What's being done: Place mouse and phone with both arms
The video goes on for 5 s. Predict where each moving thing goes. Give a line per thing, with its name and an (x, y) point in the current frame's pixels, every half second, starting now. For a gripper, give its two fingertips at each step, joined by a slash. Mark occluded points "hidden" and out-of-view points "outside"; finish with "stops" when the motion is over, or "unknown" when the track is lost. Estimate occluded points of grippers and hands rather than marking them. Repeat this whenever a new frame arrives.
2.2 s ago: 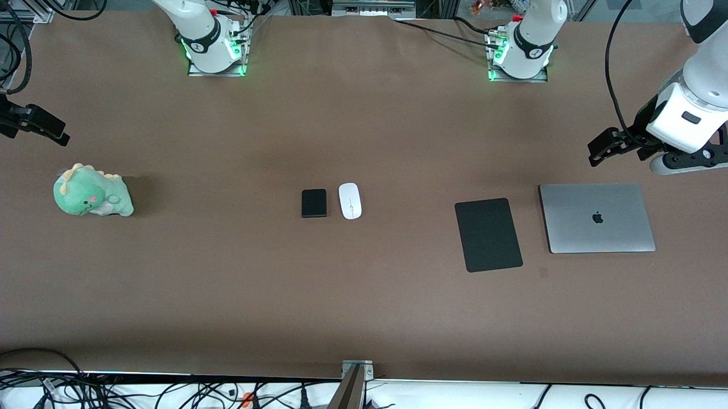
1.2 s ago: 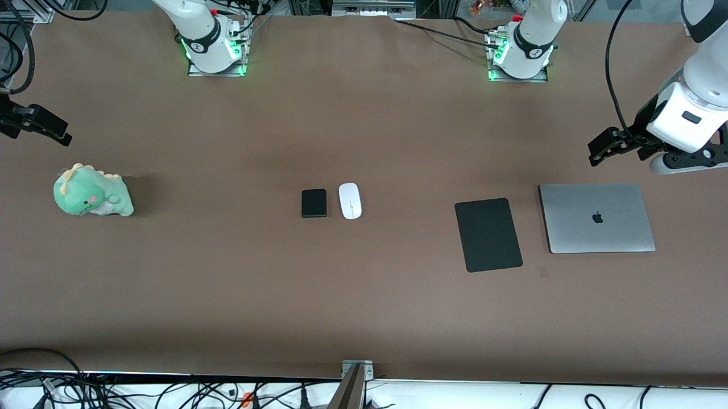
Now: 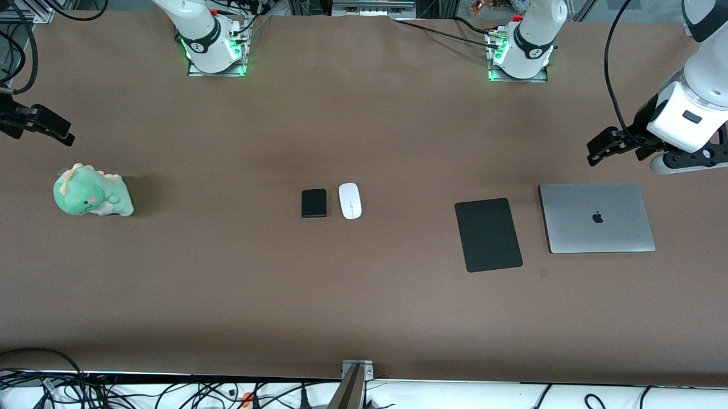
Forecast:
robot's left gripper: (591, 161)/(636, 155) (592, 161)/(636, 155) (592, 161)/(636, 156) (592, 161)/(637, 156) (592, 161)/(637, 156) (592, 161)/(637, 156) (589, 161)/(633, 156) (552, 155)/(597, 155) (513, 155)/(554, 154) (407, 175)/(441, 169) (349, 185)/(379, 177)
robot's right gripper: (23, 135)/(69, 142) (24, 135)/(71, 142) (25, 135)/(71, 142) (25, 135)/(72, 142) (26, 135)/(72, 142) (26, 135)/(73, 141) (27, 134)/(73, 141) (35, 128)/(81, 134) (51, 123)/(95, 128) (62, 126)/(104, 131) (82, 137)/(123, 141)

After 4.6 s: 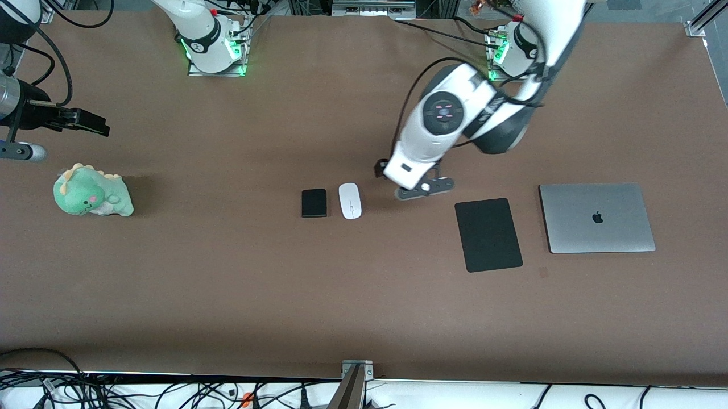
white computer mouse: (350, 200) (350, 200) (350, 200) (350, 200) (350, 200) hidden hidden (486, 223) (484, 228) stops
robot's left gripper: (384, 175)/(417, 169) (343, 190)/(372, 182) (335, 198)/(363, 191) (339, 199)/(361, 193) (343, 201)/(361, 196) (381, 233)/(400, 230) (443, 237)/(464, 236) (476, 223)/(497, 223) (474, 226)/(500, 225) (492, 234)/(525, 231) (532, 198)/(573, 196)
robot's right gripper: (64, 128)/(106, 132) (92, 142)/(131, 147) (125, 157)/(160, 166) (135, 162)/(168, 173) (143, 168)/(176, 177) (169, 182)/(202, 190) (224, 197)/(256, 204) (270, 201)/(302, 204) (287, 197)/(317, 197) (296, 205)/(325, 202) (296, 207)/(324, 205)

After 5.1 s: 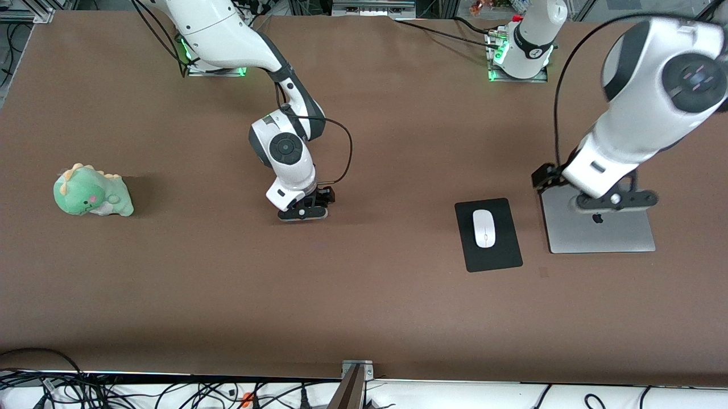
small black phone: (314, 203) (314, 203) (284, 212) (210, 212) (168, 213) (159, 213) (163, 210) stops
robot's left gripper: (539, 190)/(582, 188) (573, 153)/(619, 152) (606, 147)/(654, 148) (605, 146)/(653, 148) (610, 145)/(658, 148) (604, 147)/(653, 150) stops
robot's right gripper: (296, 207)/(324, 205) (298, 207)/(322, 206) (268, 211)/(294, 209) (191, 217)/(217, 214) (149, 217)/(175, 218) (147, 214)/(171, 216) (152, 209)/(175, 212) (148, 208)/(177, 210) (135, 219)/(166, 220) (105, 201)/(139, 201) (64, 170)/(100, 170)

